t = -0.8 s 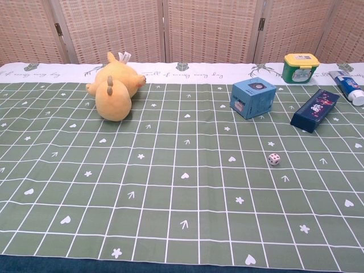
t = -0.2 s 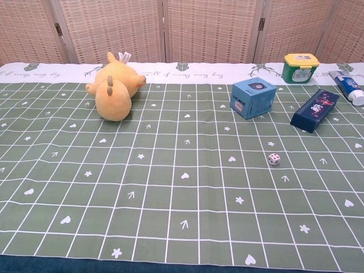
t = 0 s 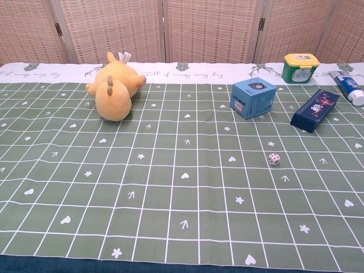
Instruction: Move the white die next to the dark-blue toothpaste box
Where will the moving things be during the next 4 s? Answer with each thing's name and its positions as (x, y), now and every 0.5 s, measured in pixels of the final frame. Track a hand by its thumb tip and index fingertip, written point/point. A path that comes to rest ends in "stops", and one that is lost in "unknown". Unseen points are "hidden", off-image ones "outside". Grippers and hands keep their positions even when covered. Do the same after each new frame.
white die: (274, 159) (274, 159) (274, 159) (274, 159) (275, 159) (287, 134) (274, 120) (270, 114) (281, 116)
right robot hand: outside (331, 149)/(307, 121) (306, 157)/(287, 137) (284, 164)/(270, 152) (277, 163)/(269, 155) (288, 138)/(282, 130) (298, 90)/(289, 57) (322, 64)/(306, 14) (351, 72)/(327, 25)

